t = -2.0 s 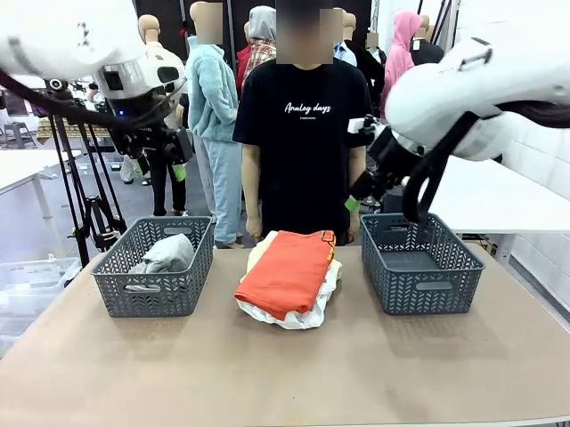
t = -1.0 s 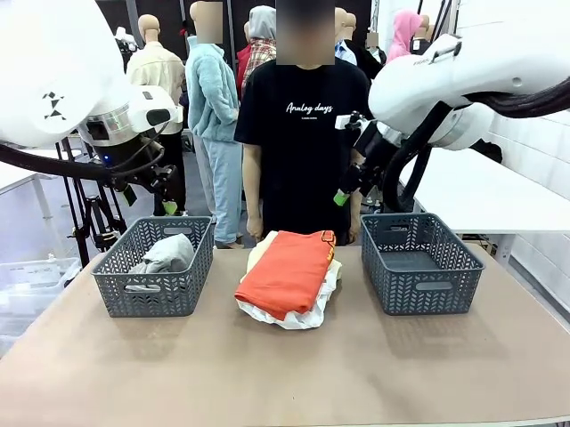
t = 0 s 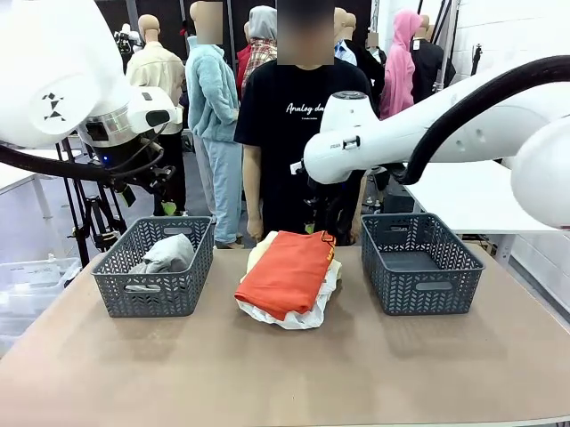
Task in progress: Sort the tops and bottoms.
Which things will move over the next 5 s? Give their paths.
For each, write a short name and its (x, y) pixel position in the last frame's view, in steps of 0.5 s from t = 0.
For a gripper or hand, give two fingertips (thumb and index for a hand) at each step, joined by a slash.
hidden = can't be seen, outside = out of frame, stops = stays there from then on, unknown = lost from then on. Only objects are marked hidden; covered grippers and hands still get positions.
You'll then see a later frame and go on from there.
orange folded shorts: (287, 273) (287, 273) (287, 273) (288, 273) (286, 273) (288, 254) (276, 222) (281, 205) (289, 160) (290, 165) (290, 165)
hand on the left: (261, 237)/(257, 242) (261, 237)/(257, 242) (261, 237)/(257, 242) (261, 237)/(257, 242) (261, 237)/(257, 242) (260, 237)/(256, 241) (259, 237)/(256, 241) (259, 237)/(256, 241) (258, 236)/(255, 241) (243, 237)/(238, 242) (219, 216)/(212, 216)
robot's right gripper: (335, 220)/(310, 232) (338, 227)/(313, 237) (340, 233)/(317, 242) (331, 239)/(321, 243) (323, 240)/(321, 241) (303, 190)/(302, 191) (290, 165)/(288, 165) (292, 136)/(290, 137) (296, 89)/(295, 90) stops

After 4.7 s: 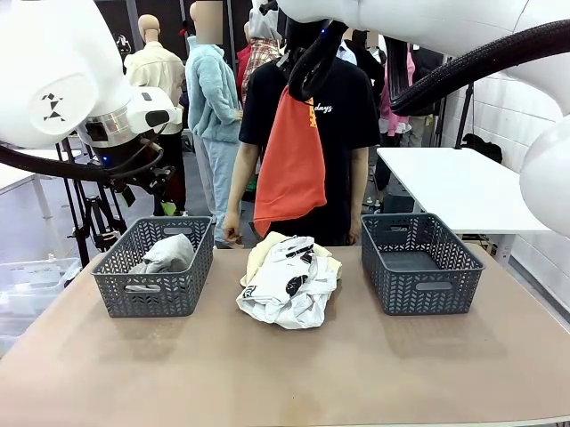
orange folded shorts: (290, 165) (290, 165) (289, 165) (289, 165) (289, 165) (289, 165) (278, 166) (249, 172) (245, 176) (227, 190) (201, 213)
hand on the left: (238, 237)/(232, 242) (206, 202)/(198, 199) (180, 175)/(170, 166) (179, 180)/(164, 169) (180, 183)/(166, 173) (177, 176)/(161, 169) (175, 172)/(158, 166) (175, 172)/(158, 166) (173, 169)/(157, 166) stops
hand on the right: (349, 239)/(352, 244) (354, 239)/(357, 244) (359, 238)/(362, 244) (362, 238)/(364, 244) (360, 238)/(363, 244) (352, 239)/(355, 244) (347, 239)/(350, 245) stops
robot's right gripper: (296, 93)/(295, 94) (296, 93)/(295, 94) (296, 93)/(295, 94) (296, 93)/(295, 94) (296, 93)/(295, 94) (296, 93)/(295, 94) (295, 93)/(294, 94) (255, 103)/(253, 104) (255, 100)/(253, 101) (234, 125)/(232, 126) (198, 164)/(197, 164)

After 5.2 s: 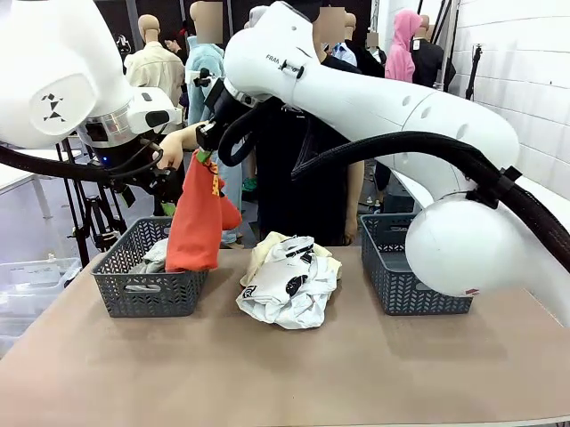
orange folded shorts: (199, 220) (200, 221) (199, 235) (191, 236) (189, 235) (186, 238) (178, 246) (172, 247) stops
hand on the left: (173, 167)/(159, 166) (175, 167)/(161, 166) (181, 167)/(168, 166) (214, 195)/(205, 197) (251, 222)/(245, 226) (258, 227)/(253, 232) (258, 231)/(253, 237) stops
robot's right gripper: (202, 160)/(201, 160) (201, 168)/(200, 168) (184, 191)/(183, 192) (164, 194)/(163, 194) (162, 199)/(160, 200) (158, 215)/(157, 215) (148, 240)/(147, 241) (151, 227)/(144, 233) (157, 198)/(141, 211) (169, 181)/(150, 193) (173, 179)/(153, 190)

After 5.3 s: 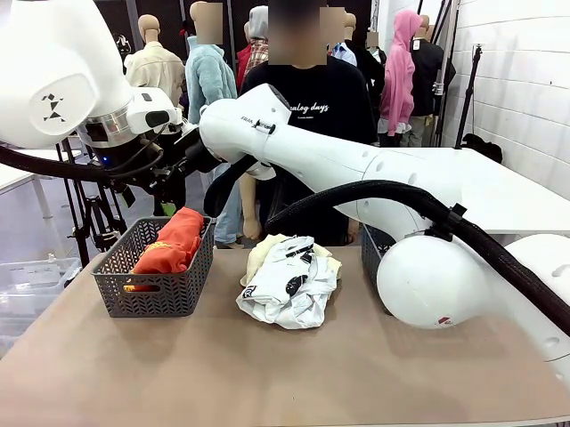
robot's right gripper: (172, 180)/(153, 191) (173, 178)/(154, 189) (220, 116)/(197, 124) (261, 83)/(232, 87) (278, 91)/(250, 94) (377, 59)/(346, 50) (415, 78)/(382, 58) (423, 86)/(389, 64) (428, 126)/(397, 109) (456, 140)/(427, 120) (480, 127)/(447, 105)

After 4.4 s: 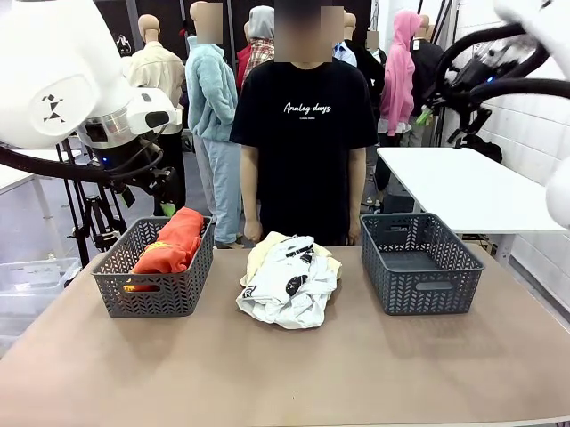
robot's left gripper: (170, 212)/(134, 203) (170, 212)/(133, 203) (170, 212)/(134, 203) (170, 212)/(134, 203) (190, 202)/(154, 195) (247, 186)/(218, 182) (244, 182)/(214, 178) (277, 236)/(251, 233) (298, 253)/(273, 247) (308, 263)/(282, 256) (310, 265)/(285, 258)
robot's right gripper: (448, 145)/(419, 126) (484, 123)/(449, 101) (481, 138)/(445, 121) (485, 147)/(446, 132) stops

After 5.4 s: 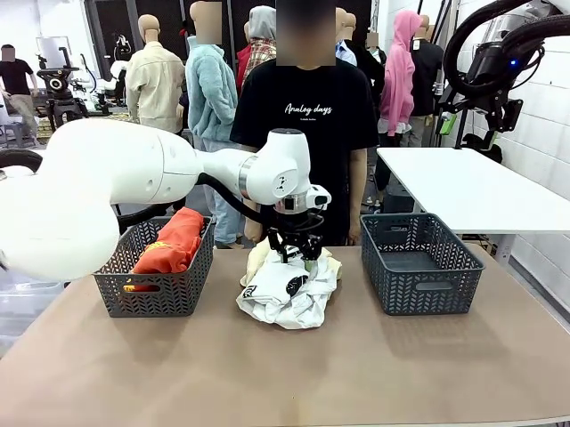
white T-shirt with black print: (289, 288) (289, 288) (288, 287) (294, 279) (300, 271) (301, 259) (299, 244) (297, 229) stops
hand on the left: (261, 238)/(256, 242) (261, 238)/(256, 242) (261, 238)/(256, 242) (261, 238)/(256, 242) (261, 238)/(256, 242) (261, 238)/(256, 242) (260, 238)/(256, 242) (260, 238)/(256, 242) (262, 237)/(257, 242) (258, 230)/(253, 235) (234, 213)/(224, 214)
robot's left gripper: (310, 270)/(287, 263) (304, 267)/(295, 264) (297, 261)/(295, 261) (300, 200)/(298, 200) (300, 208)/(298, 208) (303, 169)/(301, 169) (304, 148)/(302, 148) stops

